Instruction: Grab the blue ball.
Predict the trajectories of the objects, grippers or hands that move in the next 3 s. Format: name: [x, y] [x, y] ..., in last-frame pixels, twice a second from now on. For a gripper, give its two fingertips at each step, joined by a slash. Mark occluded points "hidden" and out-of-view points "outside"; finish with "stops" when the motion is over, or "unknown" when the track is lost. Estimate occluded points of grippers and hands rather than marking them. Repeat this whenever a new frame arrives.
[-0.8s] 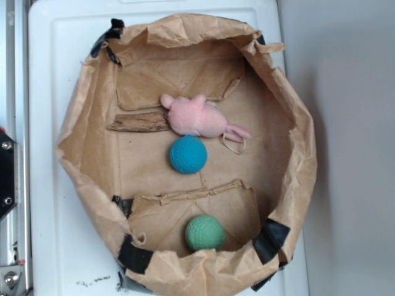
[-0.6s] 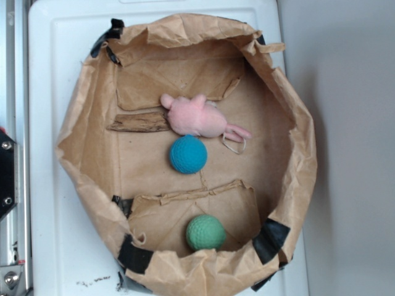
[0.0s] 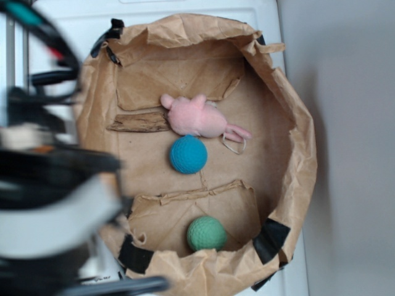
green dimpled ball: [207, 234] [207, 235] [207, 235] [207, 235] [207, 235] [206, 229] [206, 226]
robot's right gripper: [53, 153]/[67, 248] [79, 152]/[97, 243] [121, 150]/[162, 218] [151, 146]/[206, 184] [155, 136]/[205, 169] [156, 142]/[199, 172] [161, 159]/[187, 177]

